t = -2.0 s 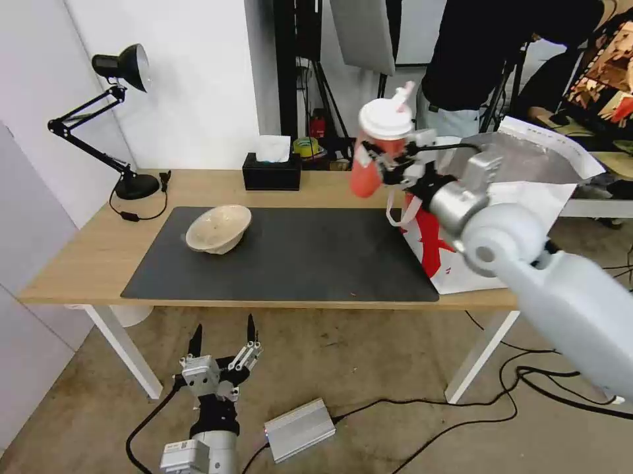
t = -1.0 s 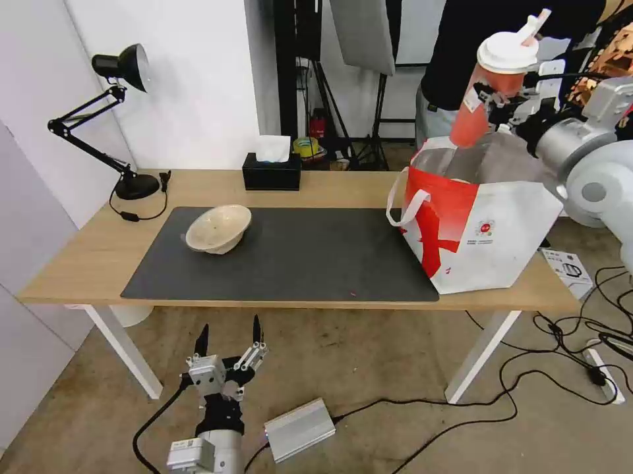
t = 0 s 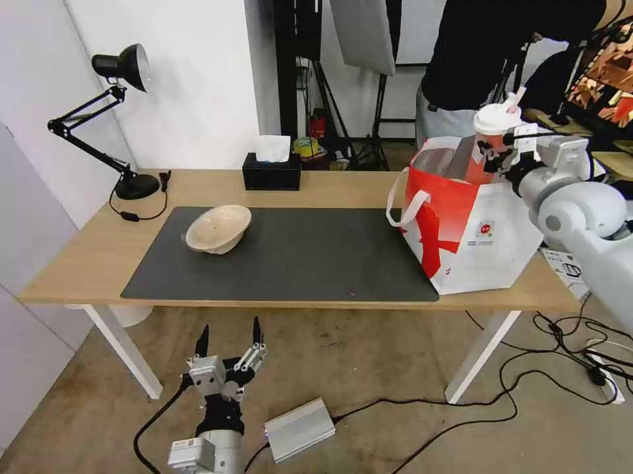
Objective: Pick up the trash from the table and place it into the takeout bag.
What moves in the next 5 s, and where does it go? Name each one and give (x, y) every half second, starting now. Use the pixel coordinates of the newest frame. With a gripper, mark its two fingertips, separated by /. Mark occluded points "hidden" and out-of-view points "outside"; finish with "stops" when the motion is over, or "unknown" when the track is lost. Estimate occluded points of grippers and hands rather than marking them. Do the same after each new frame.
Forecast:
red drink cup with white lid: (490, 148) (488, 162) (487, 175) (494, 184) (494, 185) (492, 183) (486, 177) (479, 170) (482, 163) (489, 161) (488, 154)
robot's right gripper: (483, 143)/(481, 143) (490, 161)/(487, 161) (509, 156)/(483, 164) (528, 151)/(479, 166) (529, 153)/(480, 169) (522, 150)/(475, 168) (509, 146)/(465, 168) (497, 136)/(457, 163) (496, 133)/(460, 165) (504, 130)/(470, 166) (500, 123)/(473, 163)

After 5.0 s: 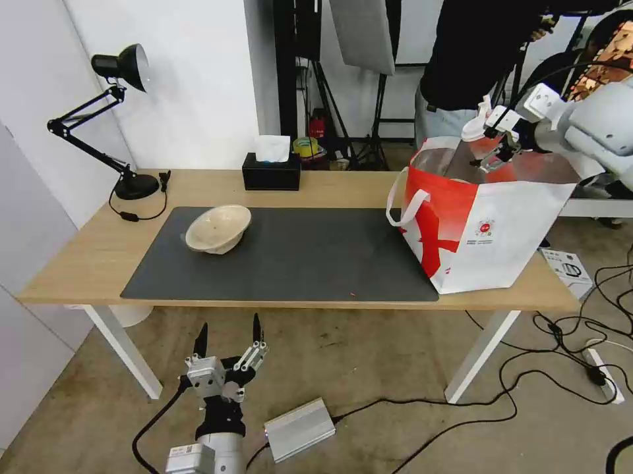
robot's left gripper: (205, 328)/(257, 316) (205, 327)/(257, 316) (203, 325)/(256, 313) (205, 325)/(257, 314) (204, 324)/(256, 312) (198, 320)/(251, 308) (181, 322)/(237, 308) stops
robot's right gripper: (500, 123)/(473, 163) (493, 118)/(472, 160) (499, 120)/(477, 162) (508, 112)/(473, 148) (532, 79)/(475, 102) (546, 51)/(475, 61) (502, 137)/(438, 137) (485, 232)/(423, 232) (464, 290)/(406, 289) (447, 312)/(391, 313) (448, 307)/(391, 311)

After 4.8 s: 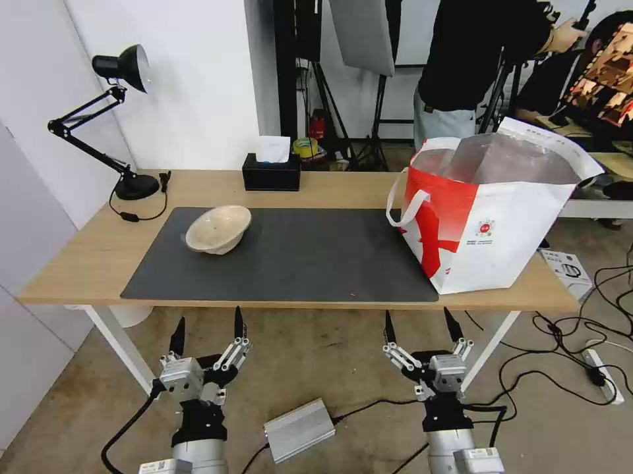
robot's left gripper: (182, 323)/(239, 310) (181, 322)/(238, 309) (159, 303)/(209, 281) (164, 274)/(192, 244) (175, 263)/(193, 227) (174, 268)/(191, 229) (178, 262)/(195, 224) (191, 257)/(206, 219) (195, 258)/(210, 221) (203, 255)/(216, 218) (206, 254)/(219, 218)

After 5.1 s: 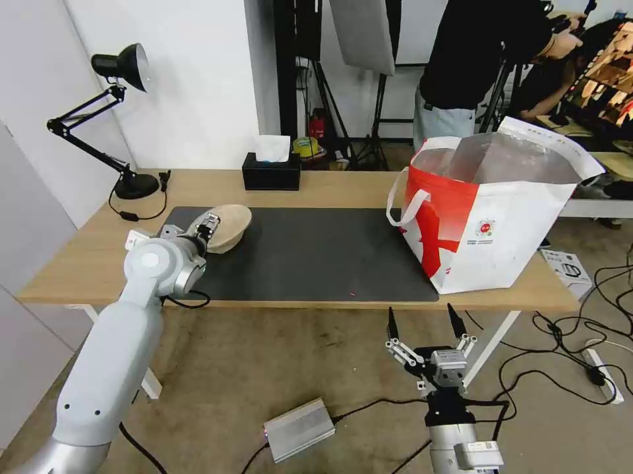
beige paper bowl: (218, 229) (218, 229) (218, 229) (219, 228) (227, 223) (235, 221) (247, 198) (286, 153) (345, 102) (413, 64) (453, 93)
robot's left gripper: (205, 255)/(218, 219) (201, 260)/(213, 225) (208, 255)/(220, 221) (214, 250)/(225, 220) (216, 239)/(221, 227) (220, 235)/(220, 235) (226, 215)/(226, 215) (262, 169)/(262, 169) (315, 119)/(315, 119) (383, 81)/(383, 80) (422, 106)/(422, 105)

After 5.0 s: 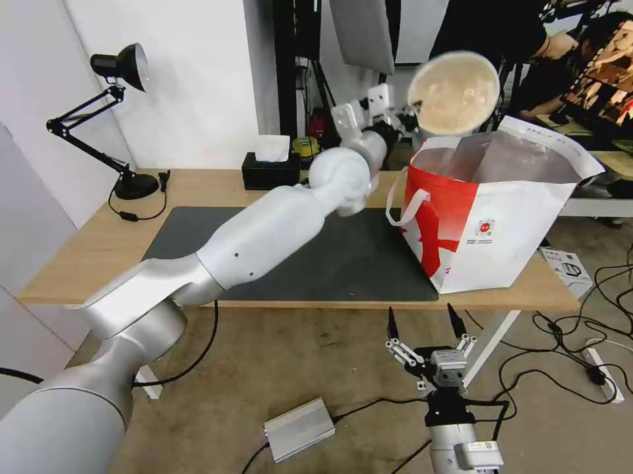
beige paper bowl: (453, 93) (458, 136) (468, 147) (467, 168) (453, 186) (445, 179) (440, 174) stops
robot's left gripper: (422, 106)/(422, 105) (429, 137)/(429, 137) (440, 148)/(440, 148) (435, 138)/(450, 145) (427, 119)/(469, 135) (390, 82)/(438, 100) (230, 135)/(282, 149) (145, 208)/(208, 216) (137, 282)/(203, 282) (159, 318)/(220, 316) (161, 312)/(221, 310)

